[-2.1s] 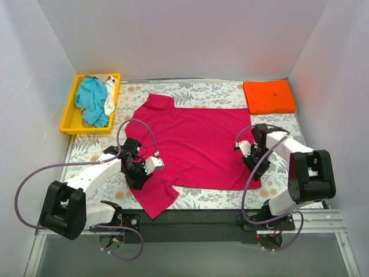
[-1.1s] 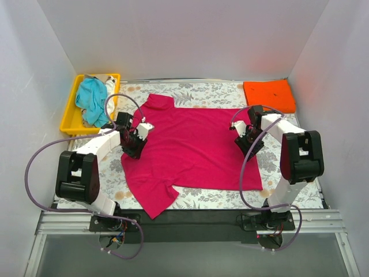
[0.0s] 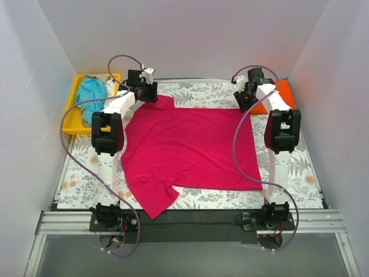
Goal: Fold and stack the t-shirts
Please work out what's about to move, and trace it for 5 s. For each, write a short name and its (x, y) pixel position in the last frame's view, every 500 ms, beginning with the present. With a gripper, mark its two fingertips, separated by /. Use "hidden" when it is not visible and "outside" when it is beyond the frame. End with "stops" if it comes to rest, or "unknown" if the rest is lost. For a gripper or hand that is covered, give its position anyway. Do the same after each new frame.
robot's left gripper: (150, 98)/(158, 99) (147, 94)/(157, 96) (147, 97)/(157, 99) (152, 96)/(155, 97) (151, 93)/(152, 94) (148, 93)/(149, 94) (144, 115)/(145, 116) (144, 131)/(145, 131) (143, 131)/(144, 131) (143, 136)/(146, 139) (155, 129)/(161, 133)
robot's right gripper: (241, 112)/(246, 109) (241, 109)/(247, 106) (241, 110)/(245, 109) (242, 110)/(243, 109) (242, 110)/(242, 110) (245, 110)/(245, 110) (246, 124)/(247, 124) (245, 131)/(246, 131) (246, 133)/(247, 132) (244, 136)/(250, 130) (242, 127)/(245, 125)

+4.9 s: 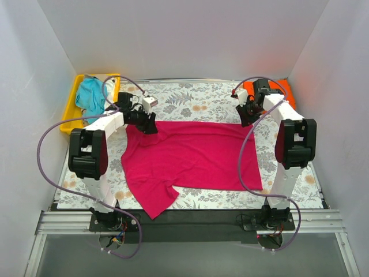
robot's left gripper: (153, 128)/(158, 132) (160, 131)/(166, 135) (160, 127)/(166, 131) (163, 124)/(167, 126) (162, 136)/(164, 138) (159, 139)/(160, 141) (161, 124)/(165, 132) (163, 126)/(166, 131) (163, 130)/(164, 132) (162, 131)/(162, 132) (162, 133)/(162, 134)
robot's right gripper: (242, 126)/(245, 124) (242, 131)/(245, 129) (242, 135)/(245, 133) (233, 134)/(236, 131) (228, 132)/(230, 129) (219, 129)/(221, 127) (214, 133)/(216, 129) (213, 136)/(215, 132) stops

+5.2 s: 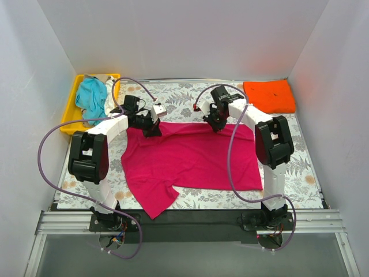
magenta t-shirt: (187, 160) (187, 160) (187, 160) (187, 160) (187, 160) (187, 160) (187, 160) (186, 157) (186, 153) (185, 149) (185, 149)
robot's left gripper: (161, 134)/(162, 135) (164, 142)/(166, 146) (143, 133)/(146, 137) (140, 135)/(144, 138) (143, 141)/(144, 142) (141, 158)/(142, 160) (138, 123)/(142, 126) (134, 122)/(137, 123) (131, 120)/(134, 120) (134, 112)/(141, 113) (139, 137)/(143, 145)
robot's right gripper: (214, 131)/(215, 131) (215, 137)/(217, 133) (213, 139)/(216, 134) (212, 136)/(215, 130) (212, 135)/(215, 130) (216, 135)/(220, 129) (238, 129)/(242, 125) (241, 132)/(245, 130) (241, 128)/(245, 126) (236, 122)/(245, 116) (246, 153)/(251, 145)

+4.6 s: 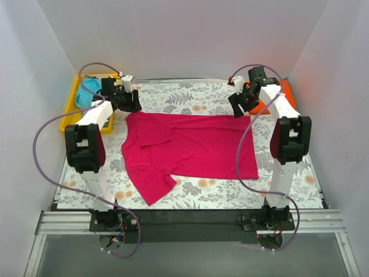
magenta t-shirt: (185, 149) (185, 149) (185, 149) (185, 149) (186, 150) (186, 150) (187, 148) (189, 144) stops
robot's left gripper: (134, 107)/(142, 108) (141, 161)/(144, 170) (144, 188)/(144, 198) (149, 192)/(147, 202) (152, 195)/(152, 197) (149, 190)/(149, 192) (142, 158)/(142, 160) (147, 138)/(148, 139) (141, 134)/(142, 136) (144, 132)/(144, 133) (142, 130)/(143, 131)
robot's right gripper: (235, 117)/(244, 110) (248, 166)/(253, 159) (251, 184)/(254, 176) (251, 180)/(253, 175) (252, 176)/(253, 175) (256, 176)/(256, 175) (254, 163)/(254, 162) (252, 154)/(252, 153) (251, 148)/(251, 147) (248, 144)/(248, 143) (248, 143)/(248, 142)

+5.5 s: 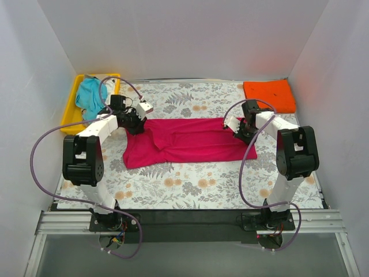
robot's left gripper: (142, 129)/(144, 132) (152, 130)/(156, 136) (157, 144)/(161, 151) (161, 136)/(162, 137) (164, 132)/(166, 135) (141, 123)/(146, 128) (141, 133)/(147, 137) (140, 134)/(146, 137) (140, 132)/(144, 132) (139, 135)/(144, 134) (140, 137)/(144, 136)
robot's right gripper: (248, 145)/(249, 142) (247, 139)/(251, 130) (244, 138)/(249, 130) (246, 139)/(251, 132) (246, 140)/(251, 132) (246, 141)/(250, 133) (245, 141)/(250, 133) (212, 118)/(216, 113) (168, 127)/(171, 122) (165, 133)/(169, 129) (161, 137)/(164, 133)

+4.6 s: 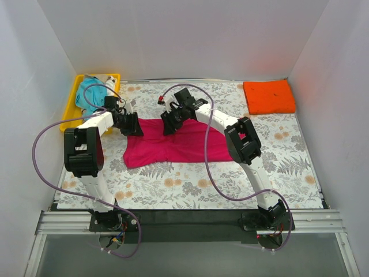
robot's left gripper: (140, 135)/(144, 134) (141, 137)/(143, 137) (141, 131)/(142, 130) (141, 122)/(142, 122) (139, 118)/(143, 117) (155, 135)/(158, 136) (159, 132)/(163, 133) (159, 121)/(164, 121) (147, 140)/(150, 139) (149, 127)/(151, 127) (151, 107)/(157, 107)
robot's right gripper: (163, 135)/(167, 130) (162, 136)/(163, 134) (165, 134)/(165, 134) (169, 128)/(169, 127) (176, 124)/(180, 121) (222, 138)/(223, 137) (241, 149)/(242, 148) (242, 148)/(243, 147) (241, 143)/(242, 142) (235, 165)/(236, 164) (224, 159)/(225, 158)

